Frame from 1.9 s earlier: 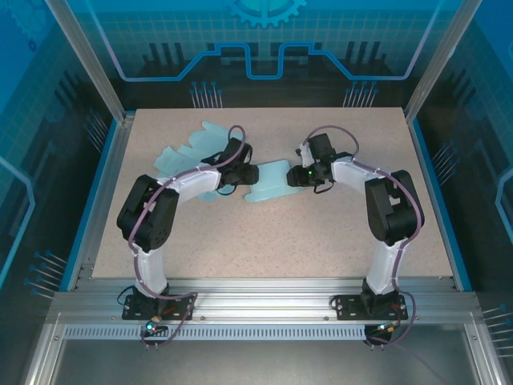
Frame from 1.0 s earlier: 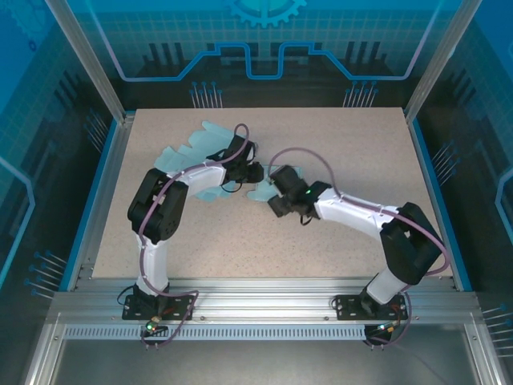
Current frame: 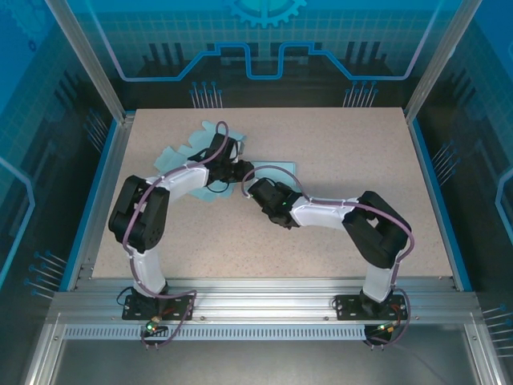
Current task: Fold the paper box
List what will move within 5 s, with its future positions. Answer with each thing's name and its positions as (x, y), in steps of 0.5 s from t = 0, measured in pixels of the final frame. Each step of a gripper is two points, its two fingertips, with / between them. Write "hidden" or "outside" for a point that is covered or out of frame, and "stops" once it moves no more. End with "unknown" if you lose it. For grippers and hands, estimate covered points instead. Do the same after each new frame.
light blue paper box: (273, 180) (273, 180) (273, 179) (273, 180) (272, 183) (271, 186) (272, 194) (276, 209) stops
robot's left gripper: (243, 175)/(251, 174) (235, 165)/(243, 164) (223, 167)/(233, 166) (222, 167)/(233, 166) (220, 167)/(231, 165) (217, 162)/(227, 160) (204, 162)/(216, 160) (209, 167)/(220, 164) (219, 164)/(230, 164) (240, 180)/(245, 186) (253, 189)/(256, 194)
robot's right gripper: (276, 197)/(281, 188) (276, 190)/(276, 190) (272, 205)/(280, 185) (273, 196)/(281, 178) (276, 181)/(276, 180) (273, 178)/(274, 178) (281, 199)/(281, 198) (279, 202)/(281, 197) (277, 201)/(280, 192) stops

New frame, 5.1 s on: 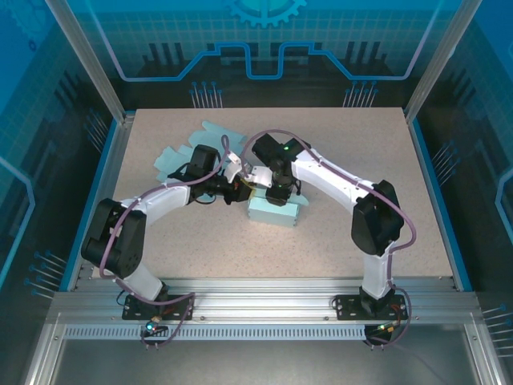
light blue paper box: (275, 207) (281, 204) (285, 188) (289, 187) (289, 186) (287, 186) (284, 186) (282, 185) stops
robot's left gripper: (253, 190)/(255, 192) (258, 190)/(258, 191) (264, 177)/(264, 178) (268, 175)/(268, 175) (269, 174)/(269, 174) (267, 171)/(270, 177) (266, 168)/(275, 188) (270, 171)/(277, 194) (269, 176)/(274, 189) stops
robot's right gripper: (277, 201)/(280, 191) (285, 193)/(293, 179) (310, 174)/(324, 166) (307, 176)/(320, 168) (306, 170)/(316, 162) (310, 168)/(310, 168) (308, 169)/(308, 169) (305, 170)/(305, 170) stops

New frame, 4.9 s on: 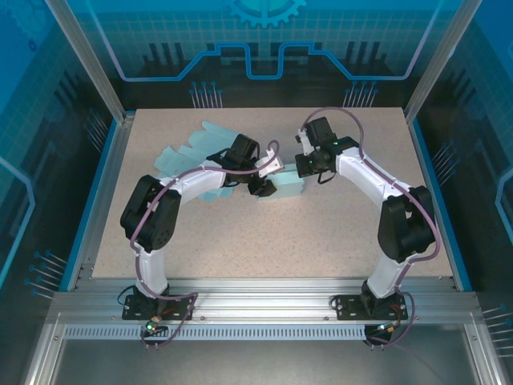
light blue paper box: (281, 182) (280, 180) (279, 178) (279, 177) (279, 177) (280, 177) (280, 177) (281, 176) (279, 174) stops
robot's left gripper: (269, 176)/(275, 189) (268, 174)/(275, 189) (267, 173)/(274, 186) (266, 172)/(274, 185) (266, 173)/(273, 186) (266, 173)/(273, 186) (266, 173)/(273, 186) (266, 173)/(273, 186) (263, 166)/(275, 184) (246, 147)/(264, 161) (236, 154)/(250, 161)
robot's right gripper: (302, 168)/(302, 168) (302, 168)/(303, 168) (301, 169)/(303, 168) (300, 174)/(309, 173) (302, 158)/(313, 153) (298, 162)/(305, 158) (300, 160)/(302, 159) (301, 162)/(302, 161) stops

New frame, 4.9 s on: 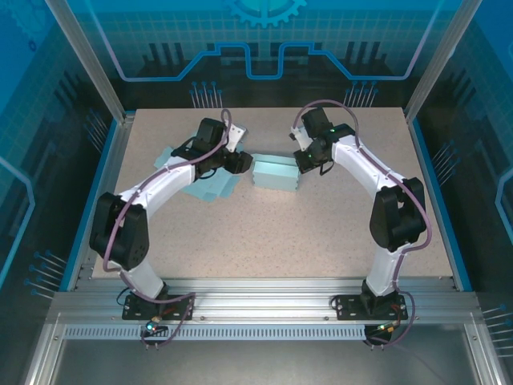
robot's left gripper: (234, 153)/(249, 160) (240, 153)/(253, 161) (247, 156)/(250, 157) (246, 155)/(251, 157) (249, 148)/(251, 149) (242, 147)/(254, 153) (241, 149)/(247, 152) (247, 153)/(247, 153) (248, 160)/(248, 160) stops

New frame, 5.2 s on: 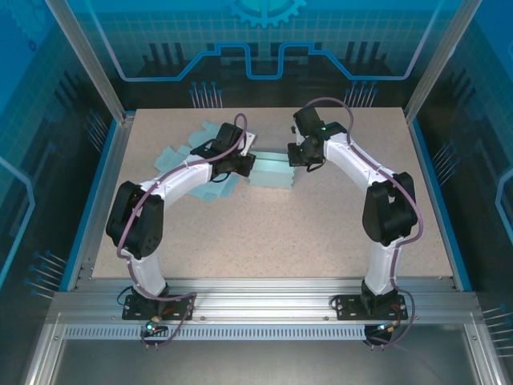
robot's left gripper: (250, 163)/(250, 163) (250, 163)/(250, 163) (249, 164)/(250, 164) (249, 164)/(249, 164) (249, 165)/(249, 165) (248, 167)/(249, 167) (243, 171)/(253, 173) (235, 158)/(257, 158) (235, 159)/(251, 155) (242, 161)/(250, 158) (243, 159)/(248, 157)

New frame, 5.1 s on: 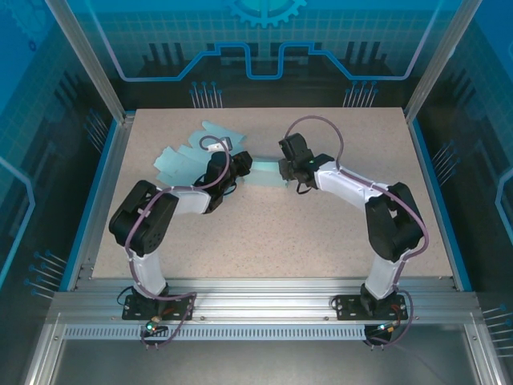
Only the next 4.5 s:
light blue paper box: (265, 173) (269, 173) (272, 175) (272, 174) (272, 174) (273, 174) (272, 173) (272, 173) (272, 175) (274, 184)
robot's left gripper: (243, 158)/(248, 156) (247, 158)/(251, 157) (250, 158)/(253, 157) (251, 158)/(254, 157) (251, 158)/(254, 157) (251, 159)/(254, 157) (250, 160)/(254, 158) (248, 163)/(252, 161) (249, 164)/(251, 163) (251, 174)/(253, 173)
robot's right gripper: (286, 168)/(295, 166) (277, 176)/(291, 173) (290, 163)/(302, 164) (293, 166)/(298, 167) (294, 166)/(298, 168) (294, 167)/(298, 168) (294, 168)/(300, 170) (293, 166)/(297, 168) (294, 169)/(299, 171) (293, 184)/(305, 184)

